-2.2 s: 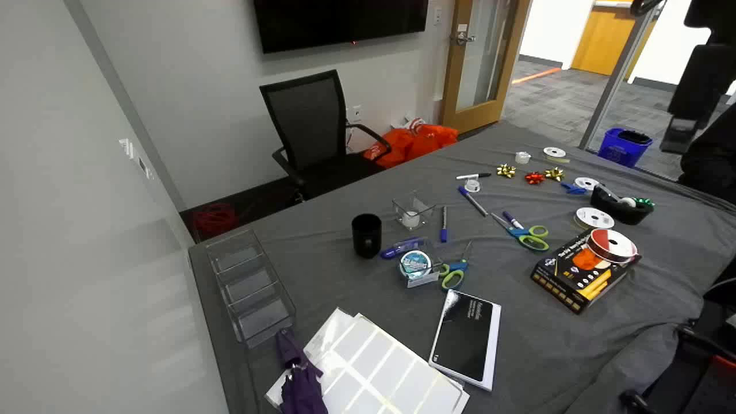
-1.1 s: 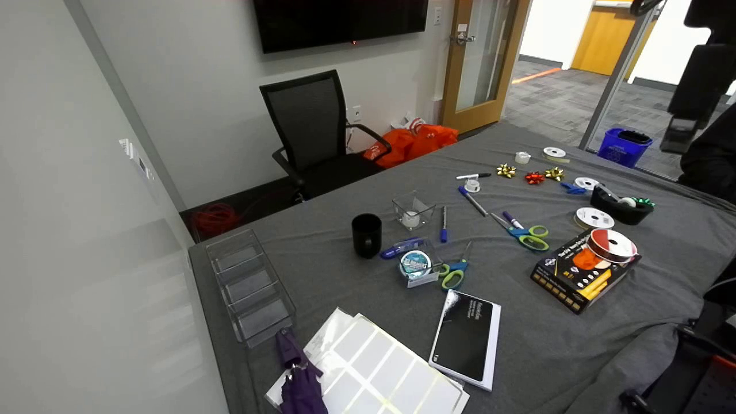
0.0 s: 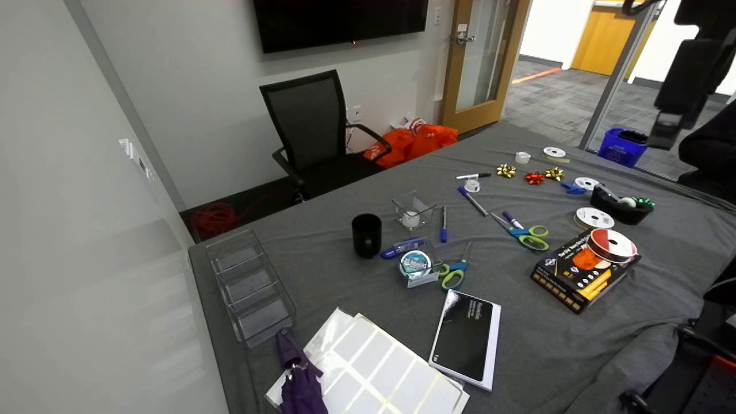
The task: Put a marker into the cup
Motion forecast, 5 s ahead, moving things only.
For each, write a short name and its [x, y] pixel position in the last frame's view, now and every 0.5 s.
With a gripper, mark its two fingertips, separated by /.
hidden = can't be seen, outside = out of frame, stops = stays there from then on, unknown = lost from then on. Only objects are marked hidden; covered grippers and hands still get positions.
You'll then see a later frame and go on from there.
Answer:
gripper: [678, 124]/[660, 142] [582, 114]/[553, 112] [497, 106]/[463, 95] [494, 102]/[460, 91] [498, 123]/[463, 124] [487, 159]/[454, 162] [475, 178]/[445, 182] [474, 187]/[447, 193] [473, 187]/[445, 193] [473, 205]/[446, 210] [471, 220]/[443, 223]

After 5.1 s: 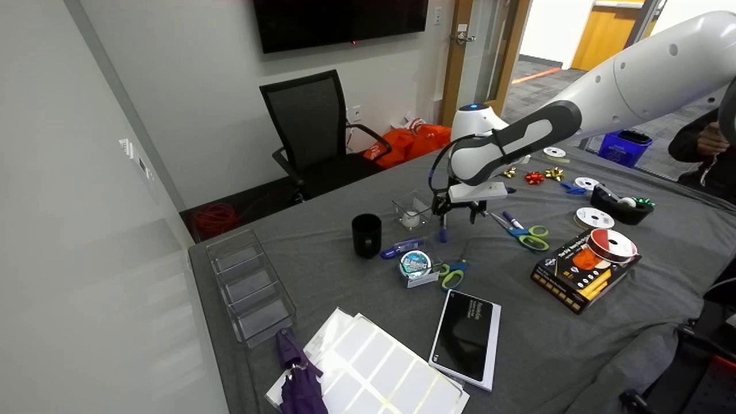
blue-capped gray marker: [444, 224] [444, 224] [444, 224] [447, 224] [447, 224] [446, 224] [447, 224] [447, 224] [449, 218] [458, 213] [473, 212]
gripper: [471, 221]/[442, 224] [466, 226]/[438, 227] [463, 229]/[435, 230] [454, 232]/[441, 232] [446, 228]/[444, 228] [447, 228]/[443, 228] [450, 232]/[443, 232] [449, 231]/[443, 231] [451, 225]/[445, 225] [457, 218]/[451, 219] [475, 218]/[469, 219]

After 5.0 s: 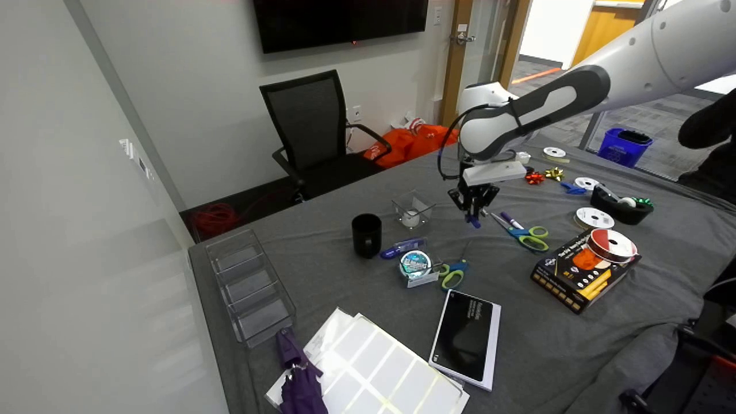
blue-capped gray marker: [473, 212] [475, 210] [472, 212] [438, 229] [396, 231] [372, 217] [361, 212] [357, 213] [357, 223] stops
gripper: [475, 218]/[469, 219] [480, 214]/[474, 215] [477, 219]/[470, 220] [442, 240]/[434, 240] [399, 241]/[391, 239] [370, 221]/[363, 218] [360, 212]/[353, 208] [354, 214]/[348, 210] [357, 218]/[350, 212] [365, 217]/[346, 201] [386, 207]/[358, 192]

